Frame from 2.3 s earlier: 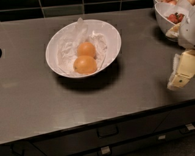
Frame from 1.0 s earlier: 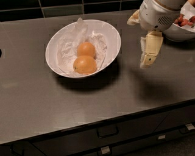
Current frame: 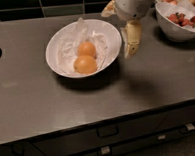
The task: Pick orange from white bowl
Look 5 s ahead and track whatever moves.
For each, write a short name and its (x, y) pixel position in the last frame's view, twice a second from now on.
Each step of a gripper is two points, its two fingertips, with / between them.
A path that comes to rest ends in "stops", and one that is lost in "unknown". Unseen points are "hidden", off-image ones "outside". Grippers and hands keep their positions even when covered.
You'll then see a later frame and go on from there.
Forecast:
robot gripper: (103, 15)/(127, 58) (86, 14)/(118, 54) (77, 12)/(110, 52) (69, 13)/(105, 51) (65, 15)/(102, 50) (68, 17)/(103, 50) (72, 21)/(106, 54) (74, 27)/(107, 57) (73, 28)/(105, 58) (73, 32)/(102, 59) (74, 36)/(100, 59)

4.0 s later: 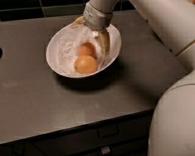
robot gripper: (73, 28)/(105, 58) (73, 32)/(102, 59) (74, 36)/(100, 59) (75, 40)/(99, 60) (75, 40)/(96, 57) (75, 38)/(94, 54) (73, 38)/(92, 53) (73, 40)/(93, 56) (74, 43)/(94, 57) (76, 45)/(95, 59) (76, 46)/(96, 59)

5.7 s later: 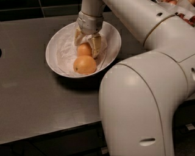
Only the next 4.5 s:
orange: (86, 51) (86, 51) (86, 51) (86, 51) (86, 51) (86, 51) (86, 51) (87, 49) (87, 47) (86, 43)
robot gripper: (76, 45)/(94, 58) (76, 47)/(94, 58) (76, 48)/(94, 59) (76, 50)/(94, 60) (77, 52)/(95, 62) (77, 52)/(94, 61) (77, 52)/(94, 60) (78, 48)/(94, 59) (78, 45)/(94, 57) (77, 41)/(93, 53)

